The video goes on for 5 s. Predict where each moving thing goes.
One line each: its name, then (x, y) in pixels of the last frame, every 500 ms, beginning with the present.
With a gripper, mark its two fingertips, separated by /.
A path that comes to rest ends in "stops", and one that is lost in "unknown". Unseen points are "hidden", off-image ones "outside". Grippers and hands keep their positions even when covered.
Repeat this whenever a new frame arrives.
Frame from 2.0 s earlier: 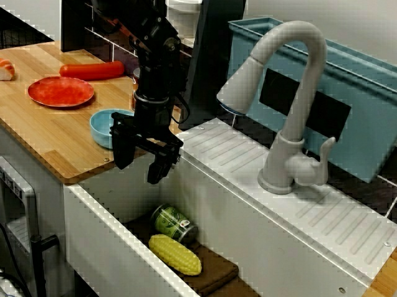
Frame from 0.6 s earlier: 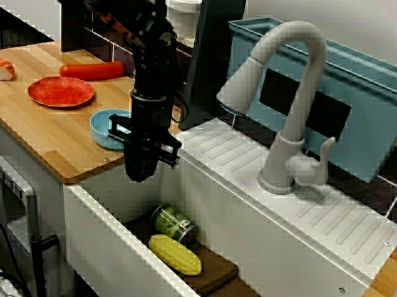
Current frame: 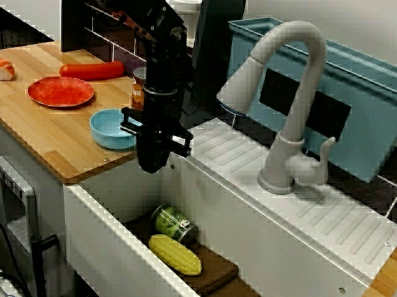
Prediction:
light blue bowl: (117, 129) (117, 129) (114, 127) (106, 123) (101, 121) (101, 121) (99, 120) (95, 117) (90, 114) stops
black robot gripper: (147, 170)/(154, 172) (147, 150)/(154, 152) (136, 127)/(143, 129) (109, 101)/(116, 102) (91, 78)/(98, 79) (116, 106)/(123, 107) (130, 124)/(137, 124) (116, 118)/(123, 118) (101, 111)/(108, 112) (91, 90)/(98, 92) (96, 94)/(103, 95)

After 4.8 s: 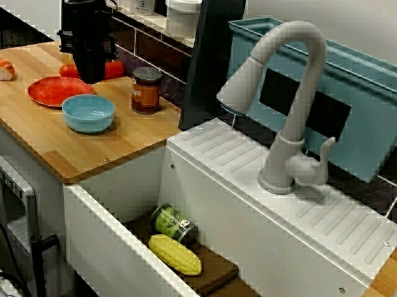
light blue bowl: (88, 113) (88, 113) (88, 113) (88, 113) (82, 110) (74, 106) (69, 103) stops
red plate: (61, 92) (61, 92) (61, 92) (61, 92) (58, 90) (55, 87) stops
black robot gripper: (88, 82)/(94, 83) (109, 113)/(115, 114) (119, 134)/(125, 135) (119, 131)/(125, 132) (104, 111)/(110, 112) (86, 91)/(92, 92) (70, 76)/(76, 76) (59, 72)/(64, 73) (50, 72)/(55, 73) (50, 75)/(55, 76) (55, 82)/(60, 84)

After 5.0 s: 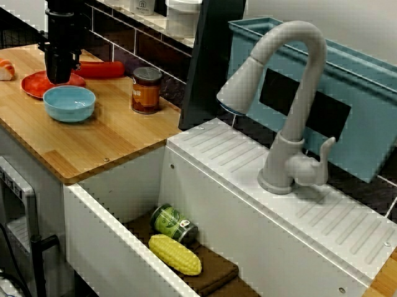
light blue bowl: (69, 103) (72, 106) (83, 121) (88, 127) (90, 129) stops
red plate: (53, 85) (56, 86) (70, 93) stops
black robot gripper: (55, 82)/(60, 84) (61, 91)/(66, 92) (76, 103)/(81, 105) (81, 109)/(85, 110) (82, 111)/(86, 112) (64, 107)/(68, 108) (51, 103)/(55, 105) (48, 111)/(52, 112) (48, 115)/(52, 117) (48, 124)/(52, 126) (53, 136)/(56, 138)

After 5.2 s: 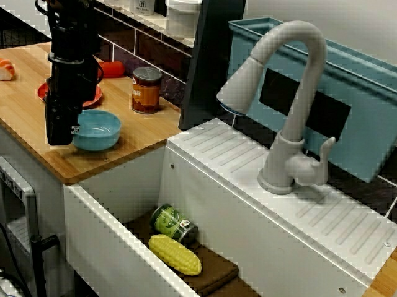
light blue bowl: (94, 129) (94, 130) (94, 130) (101, 126) (108, 122) (113, 119) (116, 117) (120, 115) stops
black robot gripper: (58, 143)/(61, 145) (58, 148)/(61, 150) (63, 149)/(66, 152) (72, 145)/(76, 147) (82, 140)/(86, 142) (88, 137)/(93, 139) (92, 134)/(97, 136) (92, 133)/(97, 134) (85, 125)/(90, 125) (73, 106)/(79, 106) (76, 104)/(82, 104)

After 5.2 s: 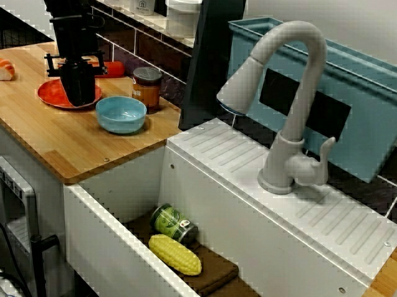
light blue bowl: (121, 114) (121, 114) (121, 114) (121, 114) (121, 114) (121, 114) (121, 114) (121, 114) (122, 114) (124, 115) (112, 110)
black robot gripper: (79, 105)/(85, 105) (78, 109)/(99, 110) (77, 109)/(105, 110) (77, 106)/(107, 105) (78, 103)/(109, 103) (82, 104)/(111, 106) (83, 105)/(111, 107) (89, 107)/(115, 109) (96, 109)/(113, 111) (100, 112)/(106, 112) (90, 108)/(96, 108)

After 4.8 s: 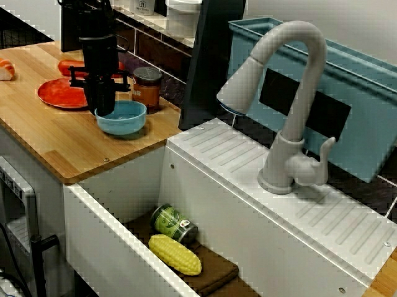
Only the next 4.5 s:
light blue bowl: (121, 117) (102, 102) (99, 99) (98, 94) (97, 88) (99, 75) (99, 67) (100, 59) (102, 51) (118, 57)
black robot gripper: (97, 115)/(104, 115) (81, 101)/(87, 101) (78, 99)/(84, 98) (76, 93)/(83, 93) (75, 88)/(81, 87) (76, 75)/(82, 74) (76, 66)/(82, 64) (76, 58)/(83, 57) (78, 51)/(85, 49) (94, 54)/(101, 53)

